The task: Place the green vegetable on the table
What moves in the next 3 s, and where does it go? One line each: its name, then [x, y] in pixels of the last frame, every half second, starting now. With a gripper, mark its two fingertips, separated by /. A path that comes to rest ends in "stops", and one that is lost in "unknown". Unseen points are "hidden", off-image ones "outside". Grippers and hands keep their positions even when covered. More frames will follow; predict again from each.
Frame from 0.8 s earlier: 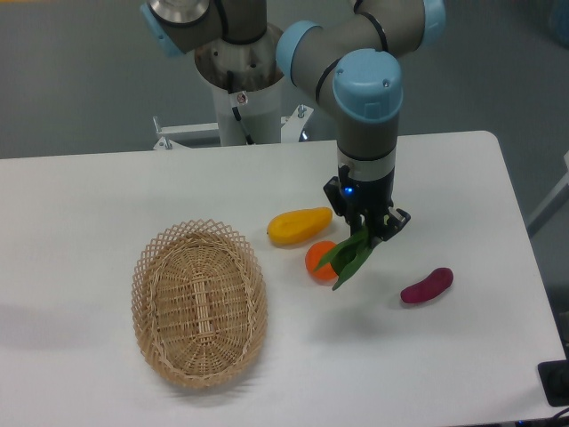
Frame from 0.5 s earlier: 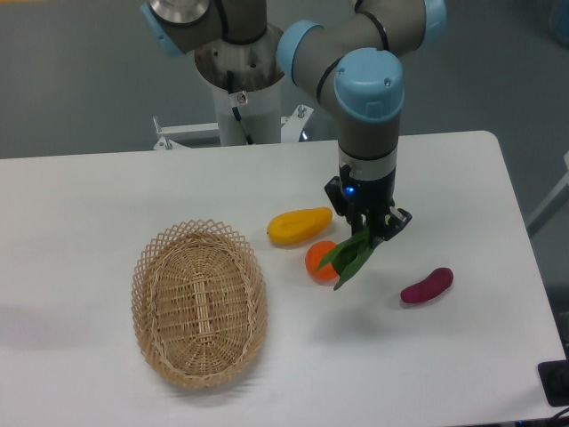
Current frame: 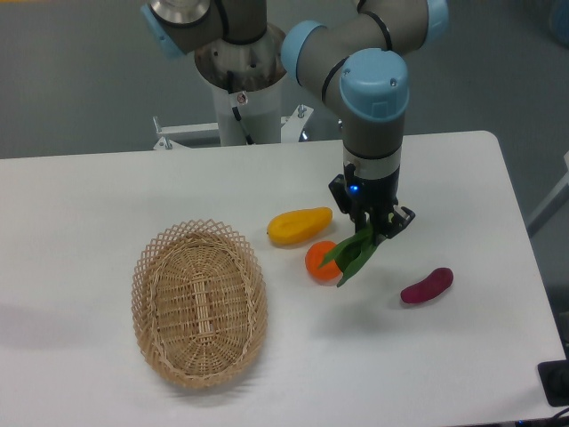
green leafy bok choy: [354, 252] [363, 256] [376, 298] [381, 321] [386, 345] [389, 363] [389, 363]
gripper: [378, 241]/[361, 230] [385, 245]/[368, 234] [400, 286]/[381, 278] [378, 322]/[358, 317] [391, 324]/[343, 311] [418, 314]/[365, 300] [437, 261]/[387, 238]

